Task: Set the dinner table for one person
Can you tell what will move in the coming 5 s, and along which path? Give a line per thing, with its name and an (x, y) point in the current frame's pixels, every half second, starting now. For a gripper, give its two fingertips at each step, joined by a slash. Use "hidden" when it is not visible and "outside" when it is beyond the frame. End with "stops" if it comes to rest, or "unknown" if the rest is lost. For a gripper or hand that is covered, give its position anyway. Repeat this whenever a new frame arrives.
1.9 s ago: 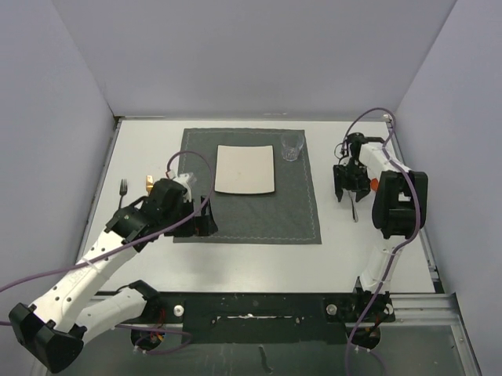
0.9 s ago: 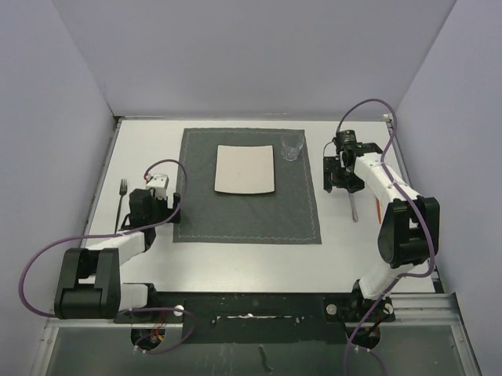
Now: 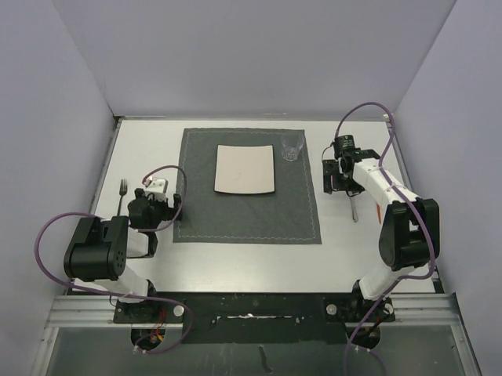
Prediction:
robot's right gripper: (332, 193)/(352, 192) (328, 193)/(356, 191) (337, 195)/(352, 195) (327, 191)/(354, 192) (338, 183)/(351, 183) (329, 196)/(349, 195) (337, 200)/(352, 201) (346, 201)/(360, 201) (349, 203)/(359, 203) stops

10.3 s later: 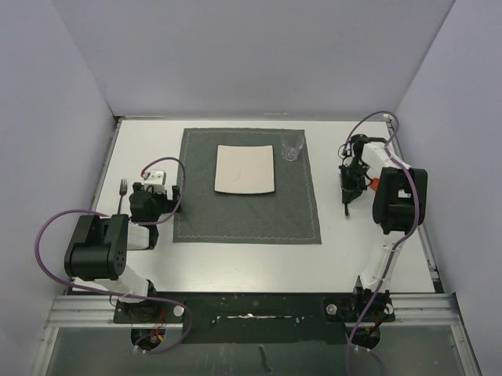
silver knife: (344, 195) (340, 190) (333, 186) (326, 185) (319, 183) (311, 183) (305, 182) (299, 180) (296, 180) (292, 181) (288, 183)
robot's right gripper: (344, 202)/(347, 202) (340, 197)/(343, 198) (335, 195)/(338, 195) (326, 193)/(328, 193) (319, 190)/(322, 190) (311, 191)/(313, 191) (304, 187)/(307, 187) (298, 188)/(301, 188) (296, 187)/(298, 187) (290, 189)/(293, 189) (288, 190)/(291, 190)

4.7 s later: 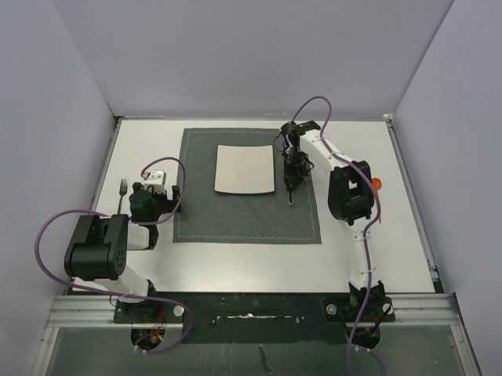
robot's right gripper: (289, 190)/(292, 190) (286, 190)/(289, 190) (285, 191)/(288, 191) (285, 192)/(287, 192) (284, 192)/(286, 192) (284, 193)/(286, 193) (284, 194)/(287, 194) (284, 194)/(287, 194) (281, 192)/(294, 192) (286, 192)/(300, 192) (328, 177)/(343, 179)

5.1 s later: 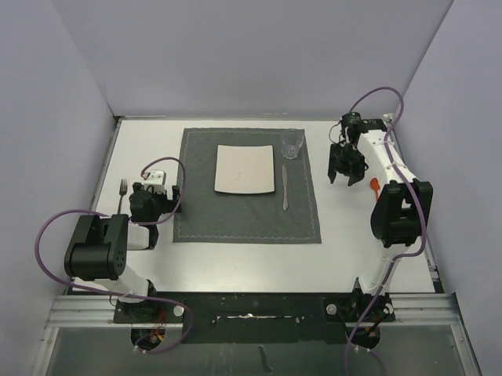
orange spoon: (377, 199) (377, 199) (377, 199) (377, 199) (377, 199) (377, 199) (377, 199) (375, 199) (355, 193) (334, 186) (313, 179)
robot's right gripper: (332, 183)/(348, 185) (337, 187)/(352, 188) (354, 195)/(367, 196) (375, 201)/(387, 203) (375, 201)/(387, 202) (374, 201)/(385, 203) (372, 200)/(379, 200) (375, 200)/(377, 200) (362, 190)/(364, 190) (339, 182)/(341, 182) (313, 179)/(315, 180)

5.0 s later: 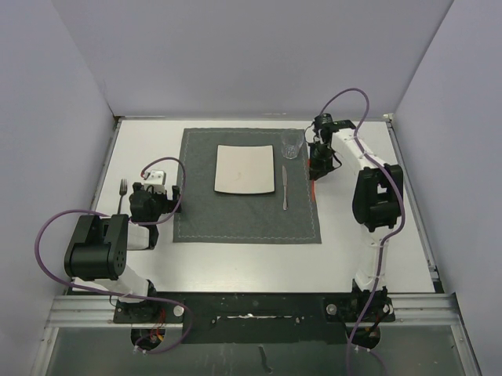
orange spoon: (311, 179) (305, 182) (299, 186) stops
robot's right gripper: (313, 179)/(315, 179) (306, 182)/(308, 182) (298, 189)/(300, 189) stops

